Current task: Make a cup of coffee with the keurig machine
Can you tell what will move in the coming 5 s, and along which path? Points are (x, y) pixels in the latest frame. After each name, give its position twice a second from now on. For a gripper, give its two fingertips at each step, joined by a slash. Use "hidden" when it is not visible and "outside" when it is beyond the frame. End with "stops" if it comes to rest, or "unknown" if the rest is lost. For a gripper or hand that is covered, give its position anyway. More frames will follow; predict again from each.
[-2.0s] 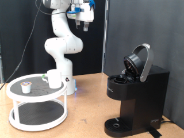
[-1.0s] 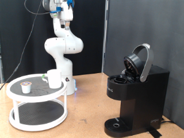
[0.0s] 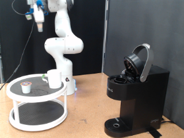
white coffee pod: (26, 87) (26, 87) (26, 87) (26, 87) (26, 87) (26, 87) (26, 87) (26, 87) (26, 87) (26, 86) (26, 82)
gripper: (39, 30)/(40, 31) (33, 30)/(33, 31) (32, 39)/(32, 41) (29, 54)/(28, 57) (28, 57)/(27, 60) (26, 62)/(25, 66) (27, 71)/(26, 75) (26, 79)/(25, 84) (25, 84)/(24, 89) (26, 86)/(25, 90) (26, 85)/(26, 87)

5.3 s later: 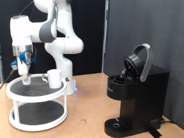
white coffee pod: (26, 79) (33, 74) (44, 68) (55, 62) (69, 56) (83, 49) (98, 46) (109, 45) (111, 47) (115, 60) (119, 71)
gripper: (26, 79)/(26, 81) (32, 76)/(32, 77) (47, 67)/(46, 67) (58, 62)/(58, 63) (76, 52)/(78, 52) (83, 49)/(84, 49) (97, 47)/(99, 47) (109, 45)/(112, 45) (110, 46)/(113, 46) (114, 60)/(117, 61) (118, 70)/(121, 72)

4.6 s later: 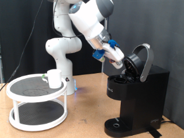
white coffee pod: (116, 63) (119, 72) (120, 76) (119, 77) (119, 78) (120, 79) stops
gripper: (115, 62)/(118, 64) (118, 71)/(122, 74) (119, 75)/(122, 78) (117, 76)/(120, 79) (116, 77)/(119, 80) (115, 76)/(121, 81) (114, 71)/(122, 75) (114, 66)/(121, 70) (110, 55)/(116, 57) (111, 44)/(117, 44) (118, 37)/(124, 37)

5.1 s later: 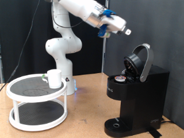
coffee machine lid with silver handle: (138, 63) (138, 63) (138, 63) (138, 63) (138, 63) (138, 63) (138, 63) (138, 63) (134, 64) (129, 68) (126, 74)
gripper: (121, 34)/(128, 34) (135, 29)/(144, 30) (139, 30)/(149, 31) (148, 32)/(159, 33) (151, 34)/(163, 36) (152, 39)/(160, 41) (153, 46)/(153, 46) (152, 47)/(152, 47) (141, 47)/(141, 47) (127, 56)/(127, 56) (116, 66)/(116, 66)

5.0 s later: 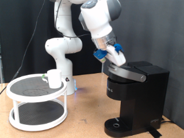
gripper: (116, 66)/(116, 66) (107, 76)/(107, 76) (107, 75)/(107, 75) (107, 62)/(107, 62) (106, 62)/(106, 62) (95, 60)/(95, 60) (88, 59)/(88, 59) (79, 54)/(79, 54) (70, 49)/(70, 49) (63, 50)/(63, 50) (51, 51)/(51, 51)

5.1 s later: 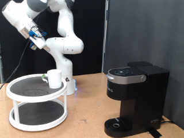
white mug: (54, 79) (54, 79) (54, 79) (54, 79) (54, 79) (54, 79) (54, 79) (54, 79) (54, 78) (53, 76) (54, 70)
gripper: (49, 51)/(49, 51) (44, 52)/(44, 52) (42, 55)/(42, 55) (41, 58)/(41, 58) (42, 67)/(42, 68) (44, 71)/(44, 75) (46, 76)/(45, 80) (48, 77)/(47, 80) (47, 77)/(47, 79) (46, 77)/(46, 77) (47, 71)/(47, 71)

